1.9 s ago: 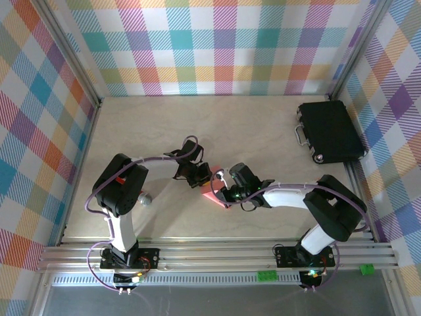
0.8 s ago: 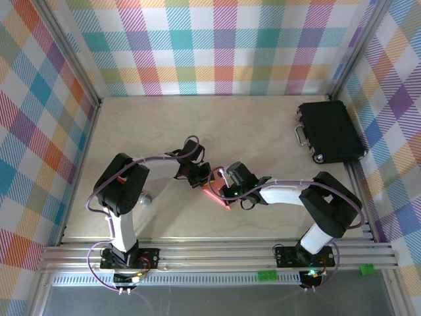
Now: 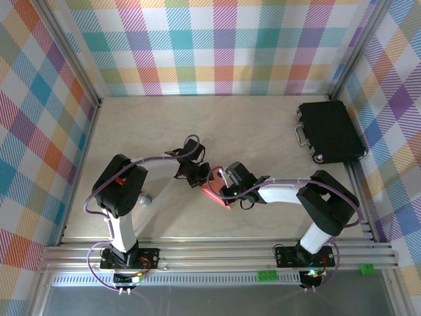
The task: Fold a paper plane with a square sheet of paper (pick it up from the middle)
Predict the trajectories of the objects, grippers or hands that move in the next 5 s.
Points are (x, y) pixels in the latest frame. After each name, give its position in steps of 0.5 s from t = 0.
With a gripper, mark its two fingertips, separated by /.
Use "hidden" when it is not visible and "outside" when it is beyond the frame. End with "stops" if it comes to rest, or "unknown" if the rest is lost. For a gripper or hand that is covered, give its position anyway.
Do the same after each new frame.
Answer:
robot's left gripper: (211, 181)/(212, 181) (209, 183)/(209, 182) (209, 183)/(209, 183) (209, 183)/(209, 182) (207, 173)/(209, 172) (211, 184)/(211, 184) (215, 188)/(215, 188) (214, 190)/(214, 190) stops
robot's right gripper: (221, 194)/(221, 194) (222, 193)/(222, 193) (222, 193)/(223, 193) (223, 193)/(223, 193) (222, 193)/(222, 193) (221, 193)/(221, 193) (220, 192)/(221, 192) (220, 192)/(221, 192) (220, 192)/(221, 192) (220, 192)/(221, 192) (221, 181)/(227, 179)

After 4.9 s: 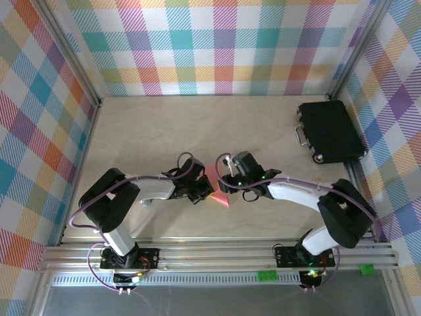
robot's right gripper: (220, 184)/(226, 182) (224, 190)/(227, 189) (217, 194)/(218, 194) (218, 198)/(219, 198) (218, 200)/(219, 200) (218, 201)/(218, 201) (218, 200)/(218, 200) (221, 201)/(221, 201) (223, 201)/(224, 201) (225, 202)/(226, 202) (233, 205)/(234, 205)

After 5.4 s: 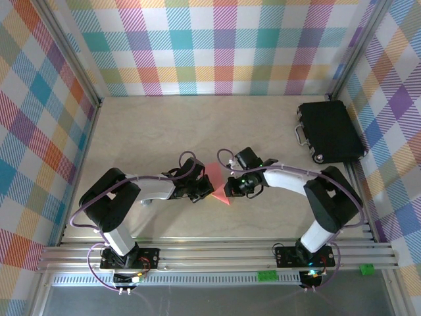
robot's left gripper: (211, 191)/(211, 191) (212, 190)/(212, 190) (215, 190)/(216, 190) (217, 189)/(218, 189) (212, 188)/(214, 188) (199, 182)/(201, 181) (192, 178)/(194, 177) (192, 178)/(197, 175) (197, 187)/(203, 183) (200, 187)/(206, 182) (203, 186)/(207, 182)
robot's right gripper: (225, 195)/(226, 195) (225, 198)/(225, 198) (224, 198)/(225, 198) (224, 198)/(225, 198) (224, 198)/(224, 198) (224, 197)/(224, 197) (223, 193)/(224, 193) (220, 186)/(223, 186) stops

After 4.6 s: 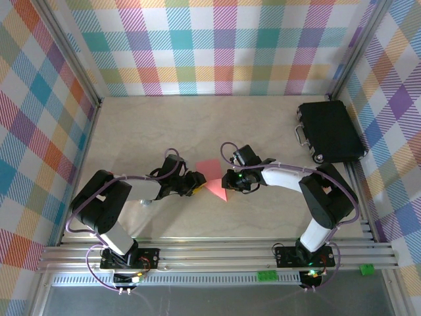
robot's left gripper: (201, 187)/(206, 182) (204, 185)/(207, 182) (207, 182)/(211, 179) (208, 182)/(209, 182) (204, 180)/(204, 180) (205, 177)/(206, 177) (205, 178)/(205, 178) (205, 178)/(205, 178) (201, 180)/(204, 177) (198, 177)/(200, 176) (199, 177)/(199, 176)
robot's right gripper: (222, 187)/(226, 187) (223, 187)/(226, 187) (224, 188)/(227, 189) (225, 187)/(228, 187) (225, 180)/(235, 178) (213, 192)/(218, 186) (210, 191)/(215, 186) (210, 191)/(215, 186) stops

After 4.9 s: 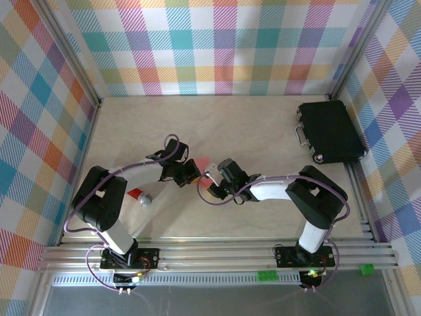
robot's left gripper: (199, 177)/(199, 176) (195, 177)/(199, 174) (181, 172)/(187, 168) (182, 180)/(188, 175) (192, 184)/(198, 178) (195, 182)/(200, 178) (196, 181)/(202, 176) stops

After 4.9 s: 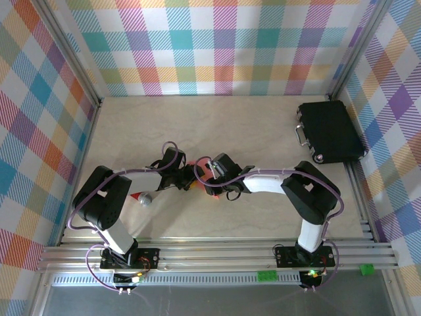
robot's left gripper: (197, 182)/(203, 176) (197, 182)/(203, 176) (195, 183)/(202, 177) (191, 183)/(198, 177) (201, 178)/(203, 176) (206, 180)/(207, 179) (211, 180)/(212, 178) stops
robot's right gripper: (207, 188)/(212, 186) (208, 188)/(210, 187) (207, 189)/(208, 189) (207, 191)/(209, 190) (211, 190)/(212, 190) (213, 190)/(213, 190) (213, 191)/(214, 191) (215, 189)/(218, 189) (215, 192)/(219, 192) stops

